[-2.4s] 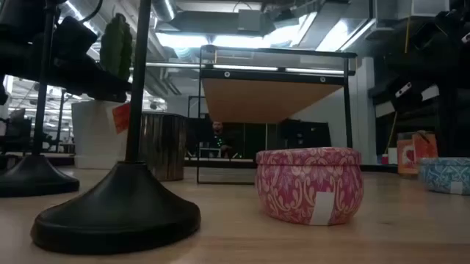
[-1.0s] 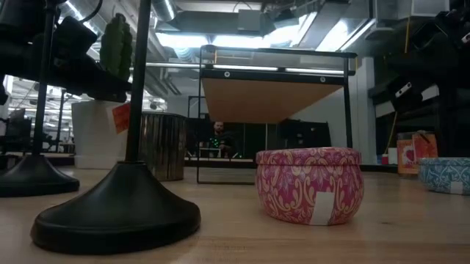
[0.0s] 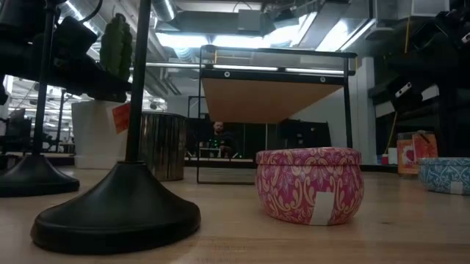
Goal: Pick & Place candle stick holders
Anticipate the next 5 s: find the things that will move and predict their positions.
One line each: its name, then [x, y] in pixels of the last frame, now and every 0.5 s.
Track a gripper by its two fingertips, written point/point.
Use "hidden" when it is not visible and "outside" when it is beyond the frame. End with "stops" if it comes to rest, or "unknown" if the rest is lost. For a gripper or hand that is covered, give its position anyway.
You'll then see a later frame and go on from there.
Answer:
robot's right gripper: [390, 58]/[389, 59] [388, 66]/[387, 67] [380, 57]/[379, 58] [394, 79]/[393, 79] [398, 101]/[397, 101] [414, 100]/[414, 100] [422, 109]/[423, 109] [409, 119]/[409, 119] [392, 118]/[397, 122] [408, 108]/[413, 110] [405, 121]/[411, 120]

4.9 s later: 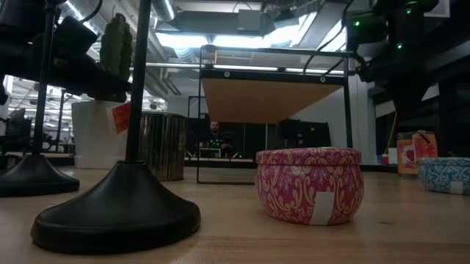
glass candle holder with orange label: [416, 155] [415, 155] [414, 155] [409, 154] [390, 143] [358, 115] [321, 88] hidden hidden hidden hidden
robot's right gripper: [406, 119]/[412, 118] [406, 134]/[412, 132] [409, 138]/[412, 137] [406, 138]/[406, 138] [385, 126]/[385, 126] [356, 93]/[356, 93] [318, 65]/[318, 65] [286, 71]/[286, 71] [274, 70]/[274, 70] stops

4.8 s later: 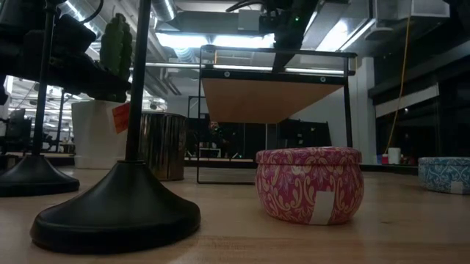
robot's left gripper: [130, 87]/[130, 87] [130, 87]/[130, 87] [130, 87]/[130, 87] [130, 87]/[130, 87] [130, 87]/[130, 87] [130, 87]/[130, 87] [130, 87]/[130, 87] [130, 87]/[130, 87] [132, 78]/[132, 78] [132, 72]/[132, 72] [132, 46]/[131, 45]
robot's right gripper: [274, 73]/[274, 73] [273, 77]/[273, 77] [268, 76]/[268, 77] [278, 56]/[280, 59] [314, 39]/[314, 45] [328, 33]/[327, 40] [370, 25]/[362, 36] outside/[371, 8] outside stops

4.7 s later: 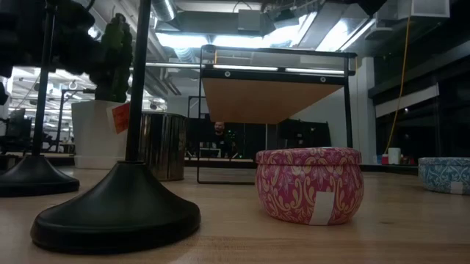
robot's left gripper: [132, 56]/[131, 56] [137, 47]/[133, 43] [147, 57]/[136, 50] [149, 80]/[135, 73] [142, 112]/[125, 110] [146, 120]/[135, 120] [145, 122]/[144, 122] [146, 126]/[146, 126] [154, 129]/[154, 129] [161, 128]/[161, 128] [162, 128]/[162, 128]
robot's right gripper: outside outside outside/[349, 0] outside/[349, 0] outside outside outside outside outside [345, 2]/[341, 6] [339, 11]/[338, 13]

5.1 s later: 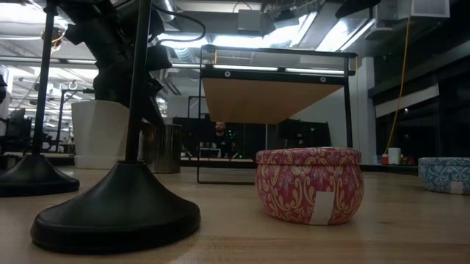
shiny ribbed metallic candle holder: [159, 149] [164, 131] [172, 105] [187, 77] [215, 66] [226, 78] hidden hidden hidden hidden hidden
robot's left gripper: [162, 127]/[162, 127] [167, 108]/[167, 108] [174, 85]/[174, 85] [187, 56]/[187, 56] [221, 47]/[221, 47] [236, 65]/[236, 65] [235, 75]/[235, 75] [235, 75]/[235, 74] [242, 54]/[243, 52] [229, 46]/[229, 44] [218, 57]/[218, 57]
robot's right gripper: [339, 11]/[338, 13] [339, 10]/[338, 12] [339, 10]/[338, 12] [339, 10]/[338, 12] [339, 10]/[338, 12] [346, 1]/[341, 6] outside/[345, 2] stops

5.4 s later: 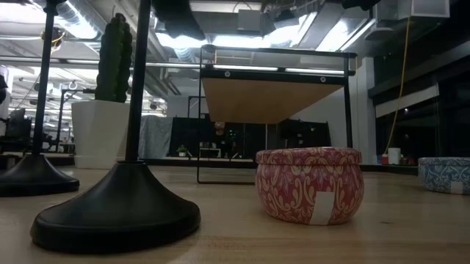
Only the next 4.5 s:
tall black candlestick holder: [38, 98] [38, 98] [38, 98] [38, 98] [38, 98] [38, 98] [38, 98] [39, 98] [45, 95] [54, 92]
robot's left gripper: [203, 39]/[203, 39] [176, 14]/[176, 14] outside outside outside outside [31, 78]/[1, 72] [67, 59]/[44, 54] [59, 50]/[51, 47] [66, 19]/[64, 18]

